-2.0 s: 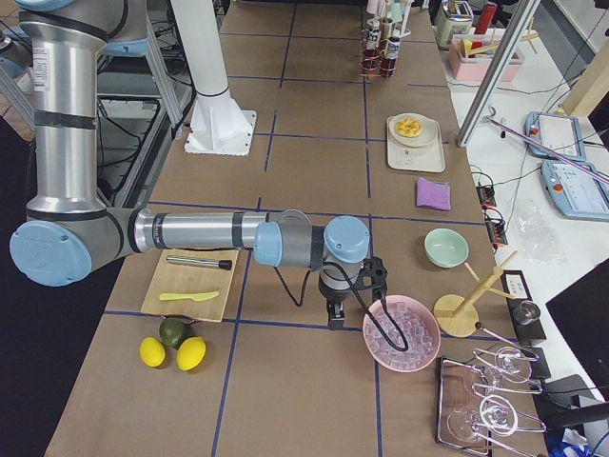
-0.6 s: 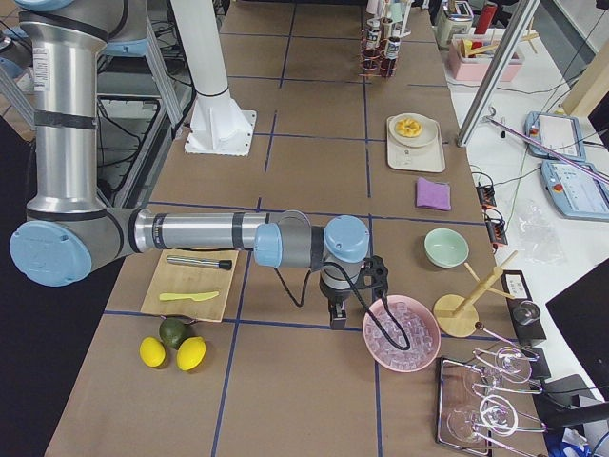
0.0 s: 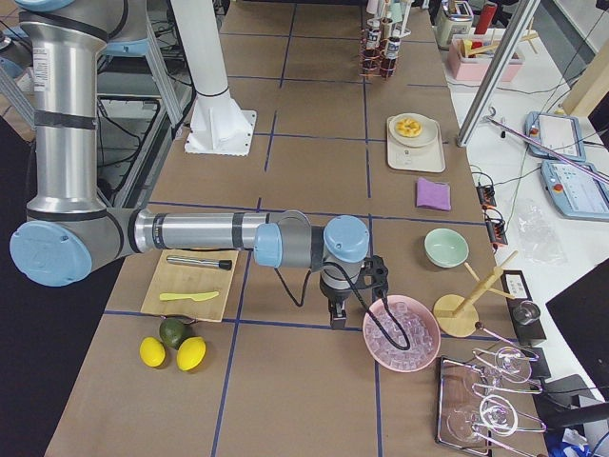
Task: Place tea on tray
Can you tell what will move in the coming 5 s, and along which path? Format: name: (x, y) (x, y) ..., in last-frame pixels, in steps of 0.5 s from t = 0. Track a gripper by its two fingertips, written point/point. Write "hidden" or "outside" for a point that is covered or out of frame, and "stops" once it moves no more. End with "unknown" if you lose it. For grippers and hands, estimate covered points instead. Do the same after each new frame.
robot's left gripper: outside/(365, 6) (371, 12)/(370, 20) (373, 16)/(372, 24) (372, 21)/(371, 28) stops

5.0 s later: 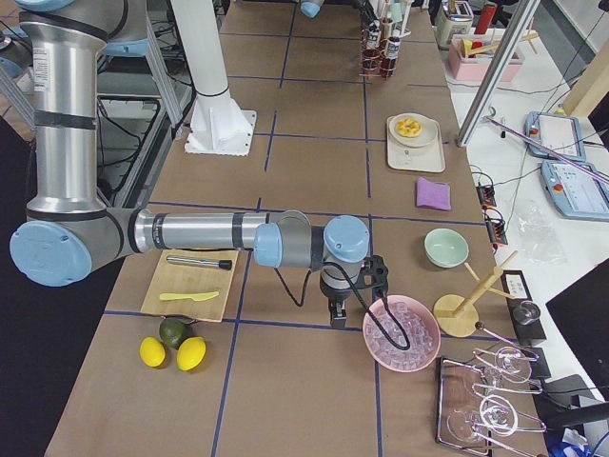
dark tea bottle with white cap: (371, 48) (371, 48) (371, 48) (371, 48) (371, 46) (372, 40) (372, 34) (371, 27) (370, 23) (367, 22) (364, 21)
robot's left gripper: (375, 24)/(374, 31) (375, 24)/(375, 31) (377, 25)/(376, 30) (377, 25)/(376, 30) (377, 25)/(377, 28) (379, 22)/(378, 25) (380, 18)/(380, 21) (379, 11)/(379, 15) (376, 0)/(376, 3) outside outside

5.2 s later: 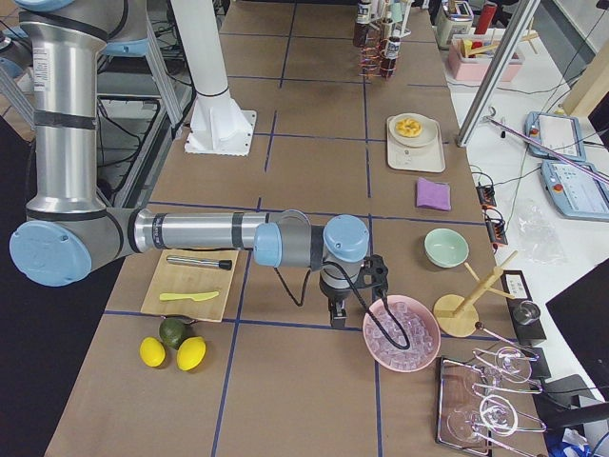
dark tea bottle with white cap: (363, 21) (360, 39) (362, 70) (361, 99) (358, 112) (356, 116) stops
robot's left gripper: outside/(368, 1) (366, 17)/(366, 20) (365, 46)/(365, 49) (365, 77)/(366, 82) (361, 90)/(361, 96) (359, 93)/(359, 98) (357, 94)/(358, 100) (356, 92)/(357, 101) (350, 77)/(351, 90) (345, 71)/(345, 83) (339, 61)/(338, 73)

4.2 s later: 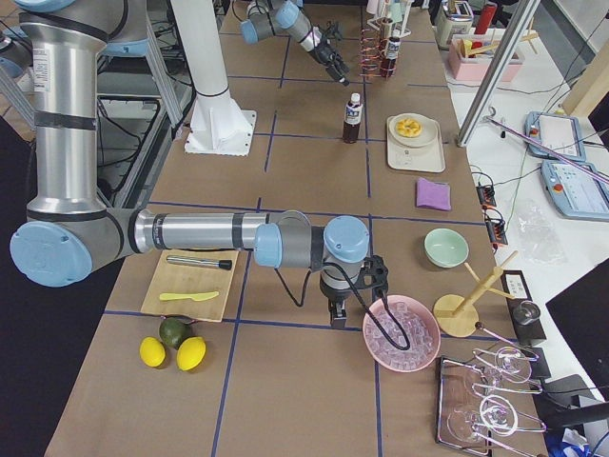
robot's left gripper: (347, 74)/(347, 86) (343, 68)/(343, 80) (337, 56)/(335, 68) (344, 29)/(340, 41) outside/(343, 3) outside outside stops
robot's right gripper: (331, 289)/(335, 322) (331, 289)/(335, 322) (331, 288)/(335, 321) (333, 287)/(339, 321) (336, 280)/(343, 313) (351, 223)/(356, 251) (358, 154)/(363, 178) (356, 107)/(358, 127) (360, 88)/(361, 103) (356, 91)/(358, 104) (353, 95)/(355, 106)

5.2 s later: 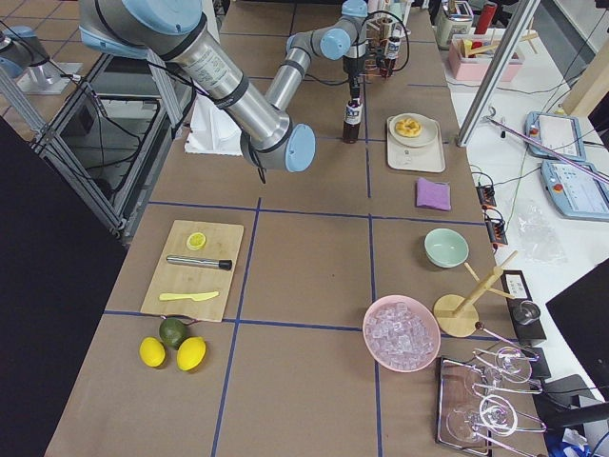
dark tea bottle with white cap: (352, 119) (352, 119) (352, 119) (352, 119) (369, 122) (394, 127) (411, 132) (412, 136) stops
robot's right gripper: (352, 96)/(354, 105) (354, 94)/(356, 102) (355, 96)/(356, 103) (355, 98)/(356, 104) (361, 96)/(362, 101) (395, 100)/(396, 105) (420, 111)/(421, 116) (423, 117)/(424, 123) (419, 117)/(421, 125) (428, 96)/(431, 112) (427, 116)/(434, 136)

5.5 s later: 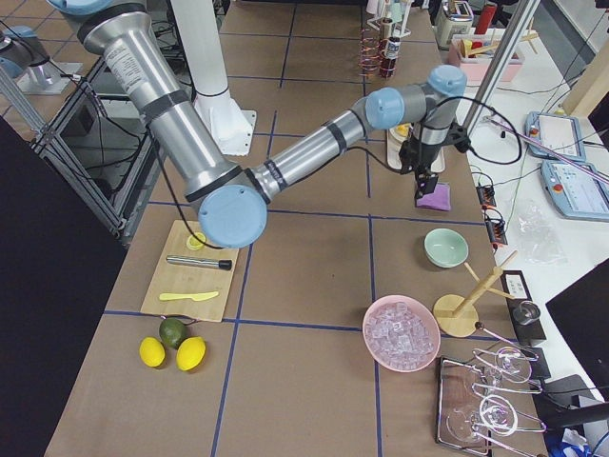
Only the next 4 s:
robot's right gripper: (397, 187)/(412, 210) (350, 260)/(365, 288) (310, 301)/(320, 334) (306, 305)/(312, 339) stops

